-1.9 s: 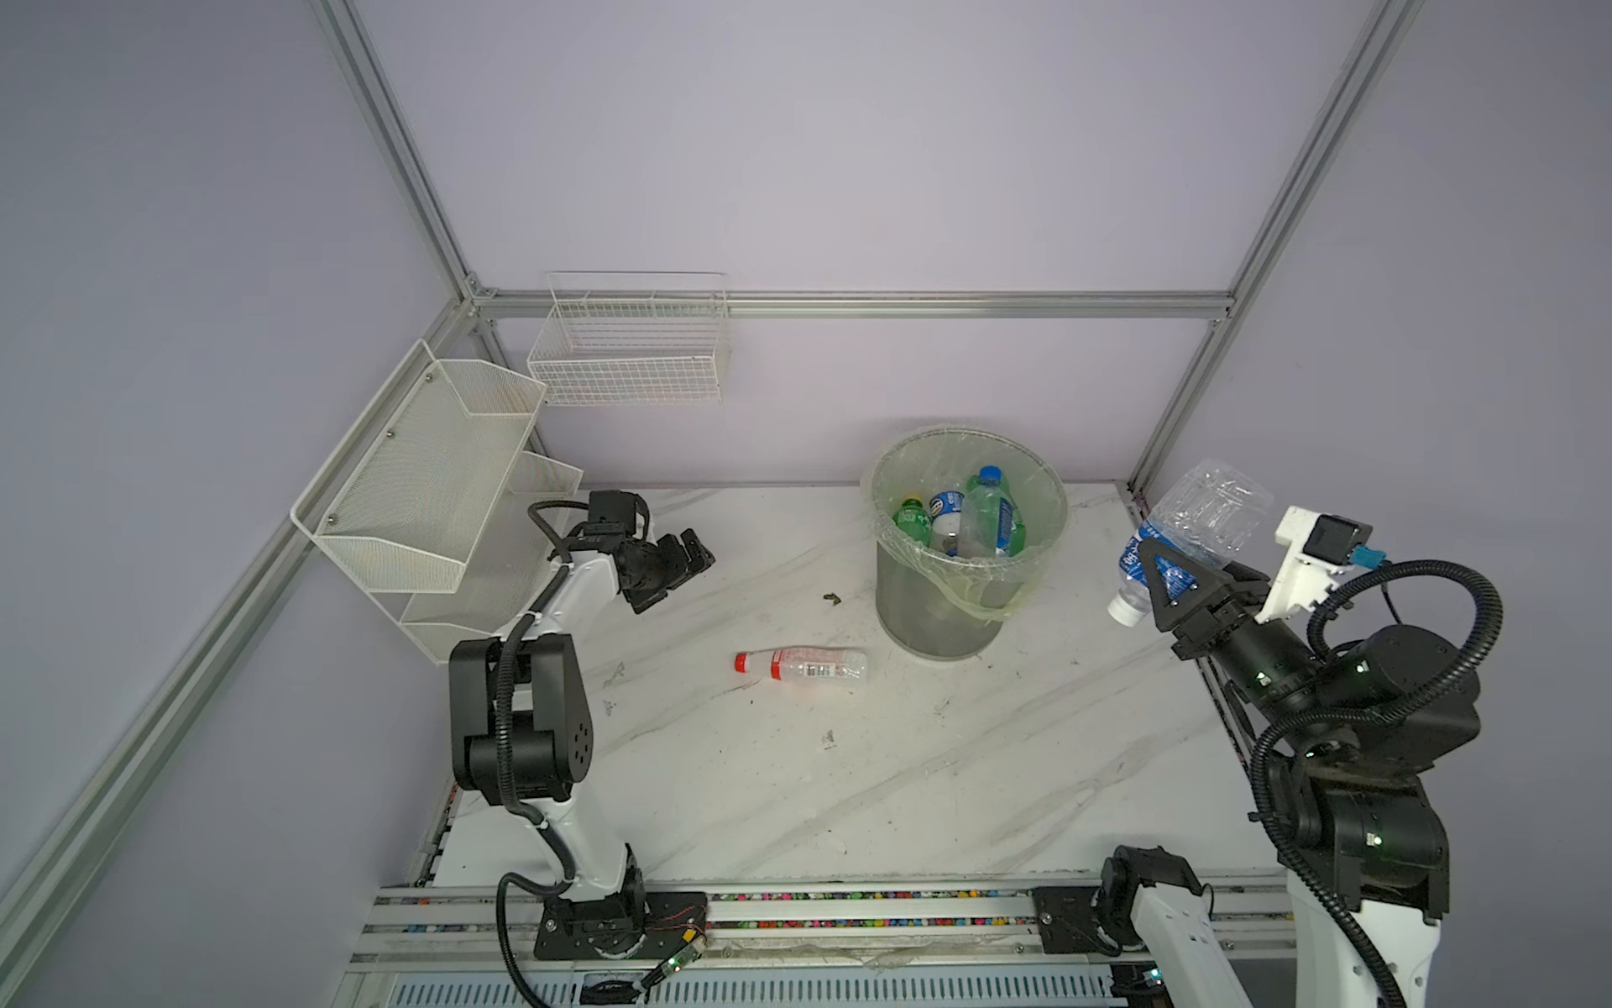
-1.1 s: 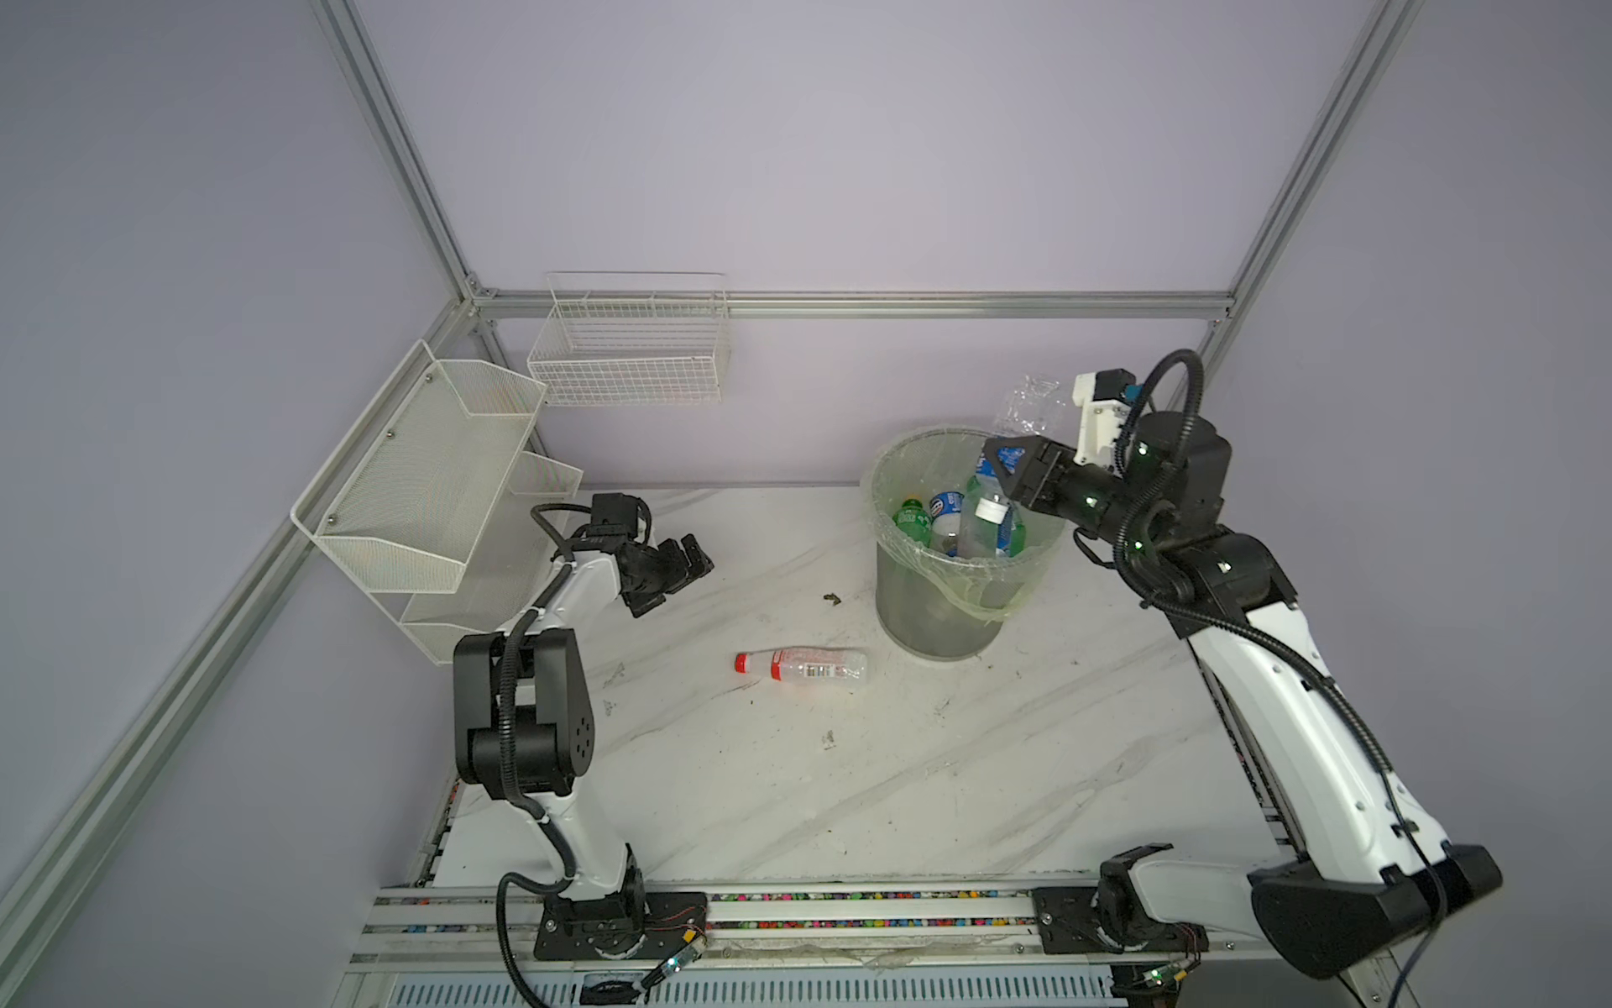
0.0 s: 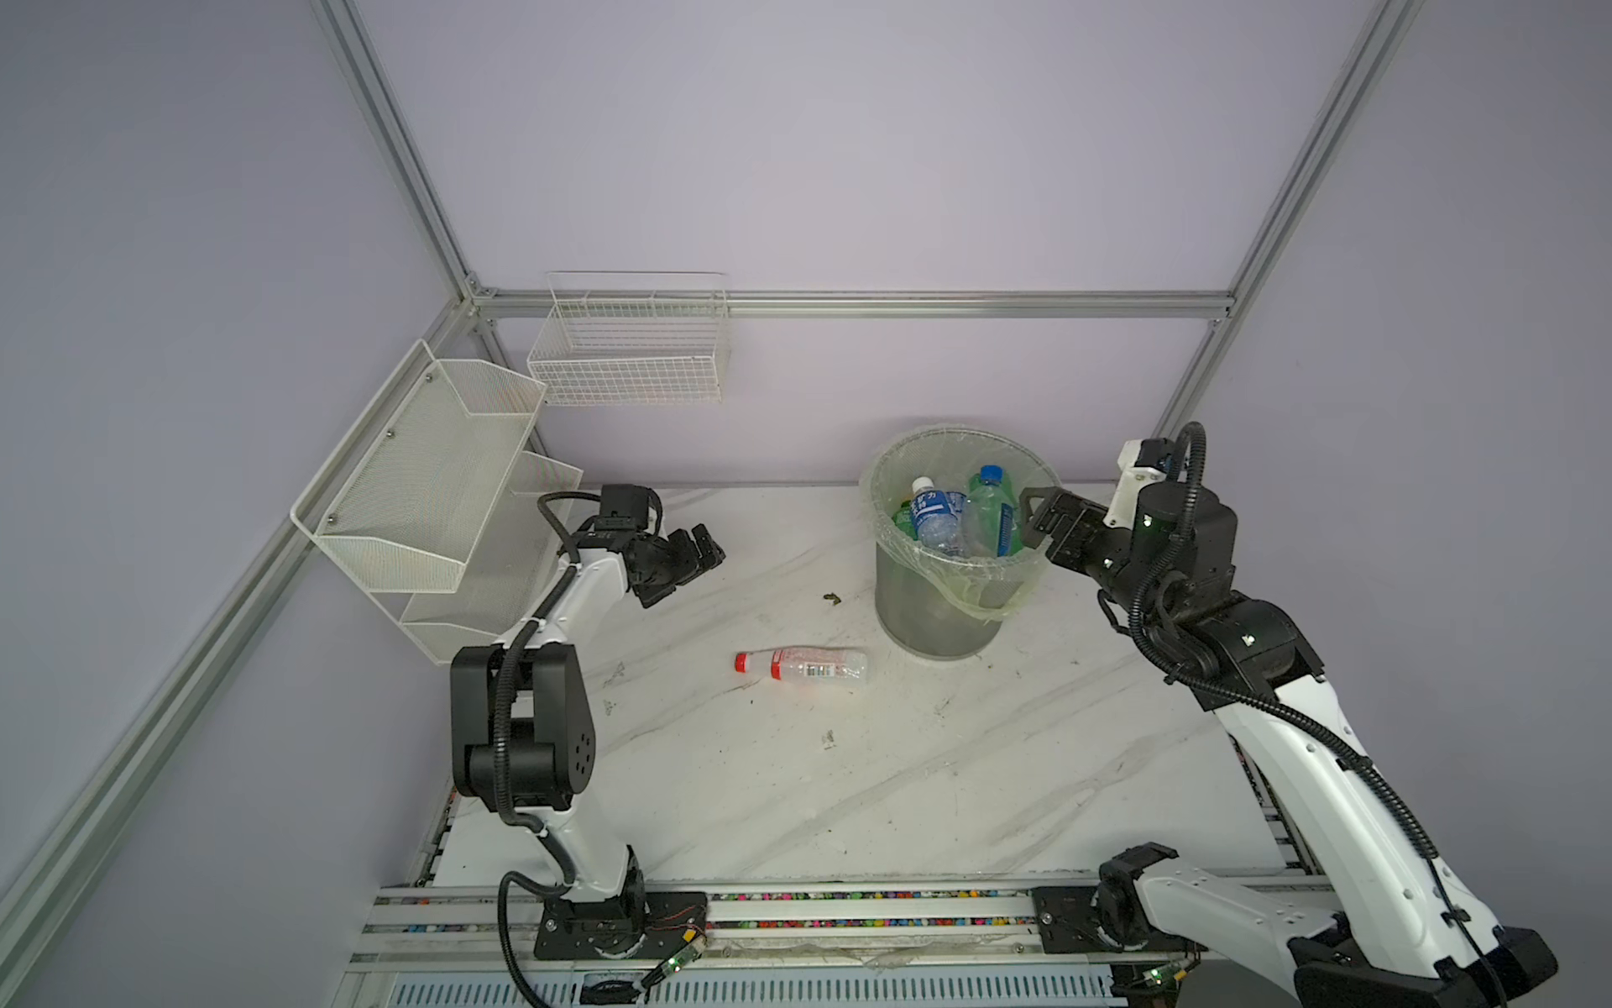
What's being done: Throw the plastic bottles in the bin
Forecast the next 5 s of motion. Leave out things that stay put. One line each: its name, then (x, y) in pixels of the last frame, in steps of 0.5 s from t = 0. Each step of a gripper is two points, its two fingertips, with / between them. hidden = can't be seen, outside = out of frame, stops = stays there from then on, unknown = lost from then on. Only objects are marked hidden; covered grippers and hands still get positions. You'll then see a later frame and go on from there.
clear bottle with red cap: (803, 665) (803, 665) (803, 665) (803, 665) (803, 665) (806, 665) (793, 622) (788, 606) (790, 570) (795, 537) (801, 517)
robot's left gripper: (676, 584)/(723, 554) (713, 592)/(760, 553) (734, 648)/(772, 591) (767, 687)/(803, 633) (788, 699)/(824, 653) (796, 684)/(819, 658) (785, 631)/(810, 609) (777, 609)/(806, 592) (780, 583)/(811, 573) (806, 533)/(832, 532) (803, 520)/(830, 520)
robot's right gripper: (1022, 493)/(1085, 518) (1063, 518)/(1125, 549) (1087, 524)/(1149, 556) (1092, 527)/(1154, 558) (1090, 531)/(1151, 561) (1091, 535)/(1152, 565) (1087, 553)/(1150, 585) (1117, 536)/(1176, 573) (1108, 586)/(1154, 630) (1103, 616)/(1148, 659) (1104, 615)/(1149, 657)

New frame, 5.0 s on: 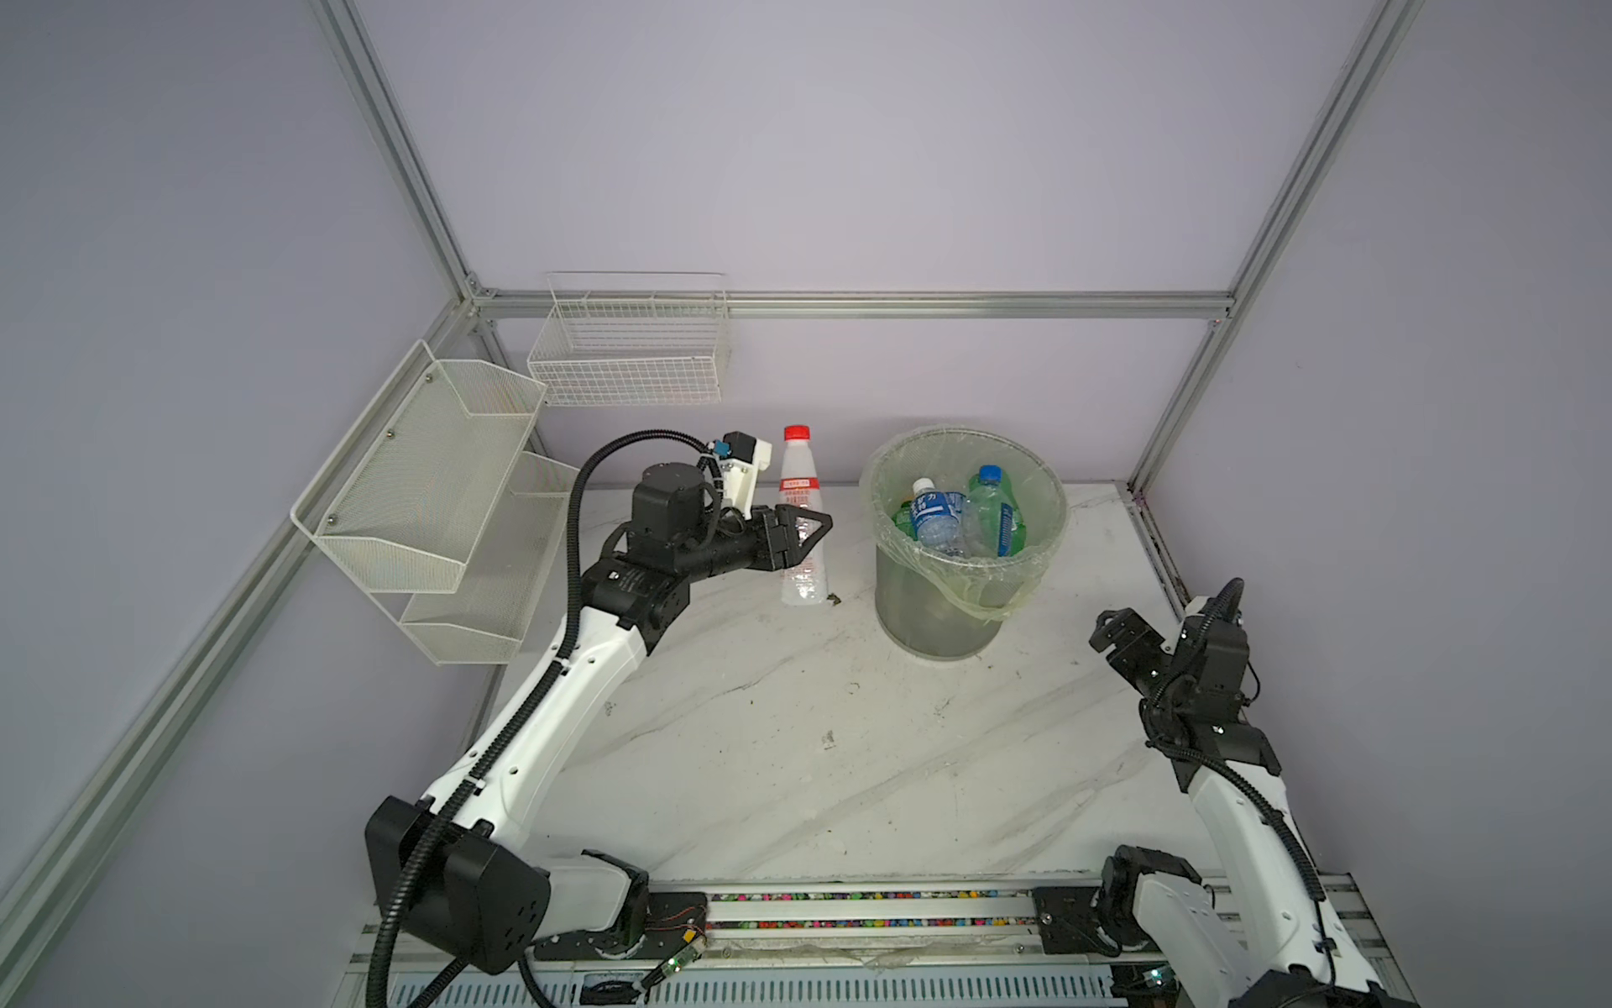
clear bottle with red cap: (801, 517) (884, 427) (806, 422) (758, 461) (740, 471) (833, 447) (982, 512) stops
robot's left gripper: (803, 520)/(830, 520) (898, 433)/(943, 422) (823, 395)/(878, 375) (726, 471)/(754, 458) (733, 489)/(755, 482) (882, 425)/(933, 419) (894, 446)/(951, 441) (760, 464)/(819, 451) (634, 566)/(698, 547) (597, 603)/(662, 589) (589, 619)/(652, 604)
robot's right gripper: (1104, 615)/(1149, 657) (1106, 612)/(1152, 654) (1108, 603)/(1154, 645) (1109, 597)/(1155, 638) (1109, 594)/(1155, 634) (1109, 594)/(1155, 634) (1131, 554)/(1178, 593) (1123, 563)/(1170, 601) (1130, 571)/(1176, 614) (1155, 574)/(1201, 623) (1170, 555)/(1217, 605)

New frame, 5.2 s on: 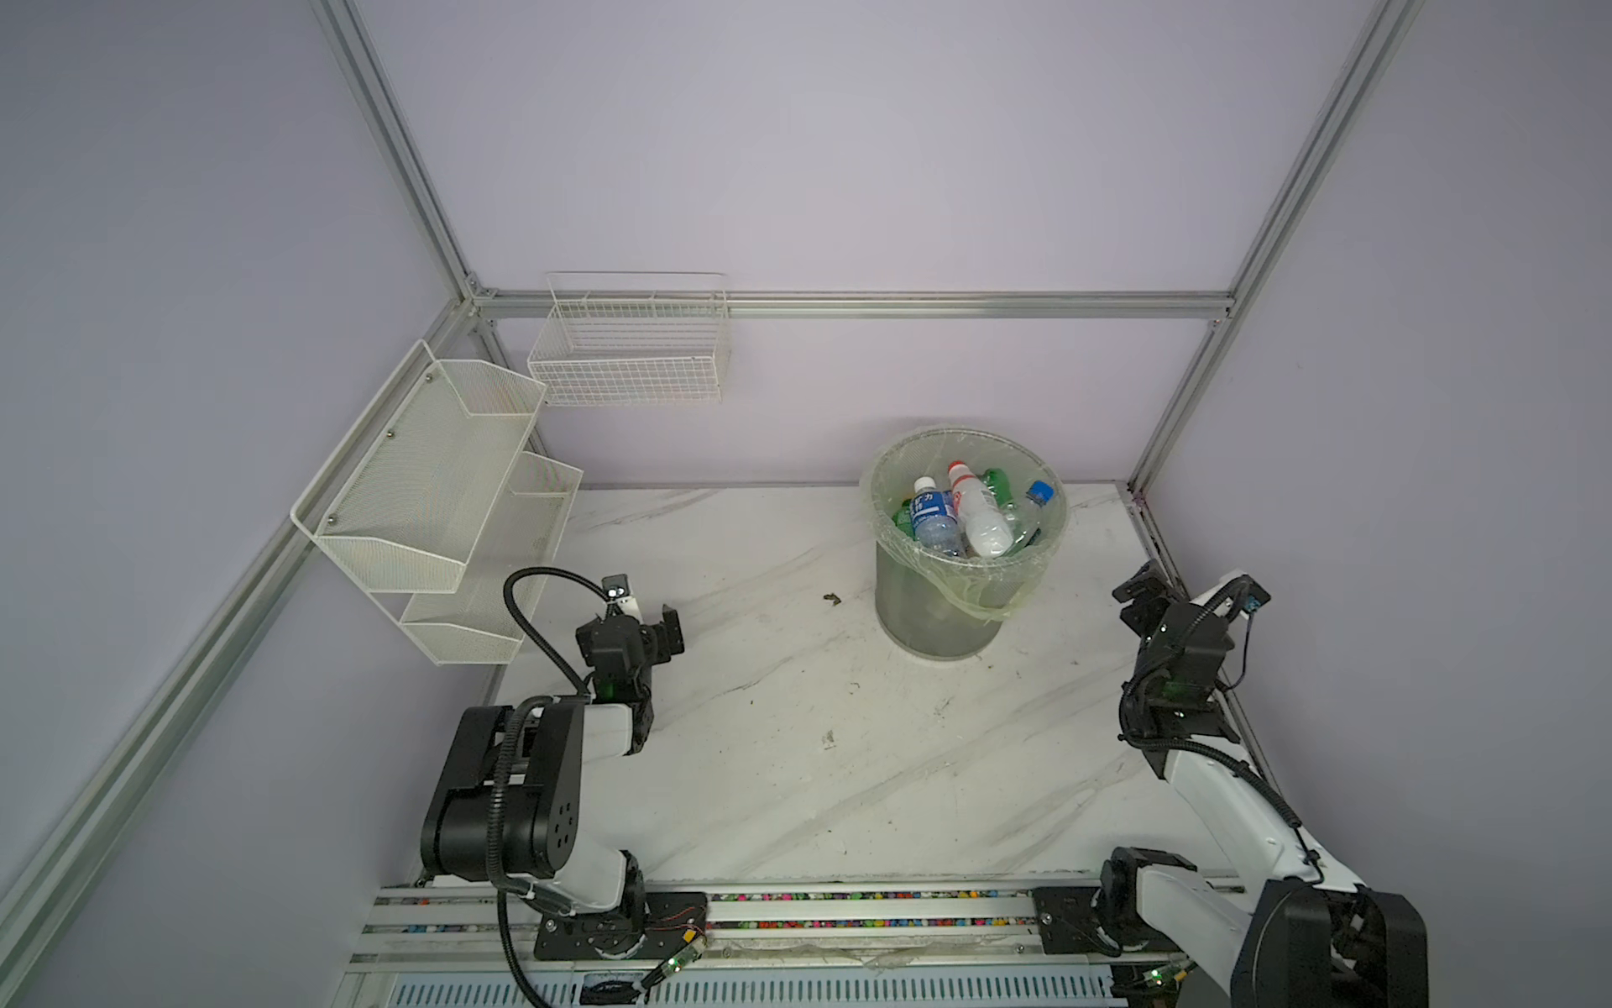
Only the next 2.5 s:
robot's right gripper: (1151, 562)/(1201, 608) (1129, 577)/(1185, 617) (1105, 587)/(1161, 621) (1053, 572)/(1112, 590) stops

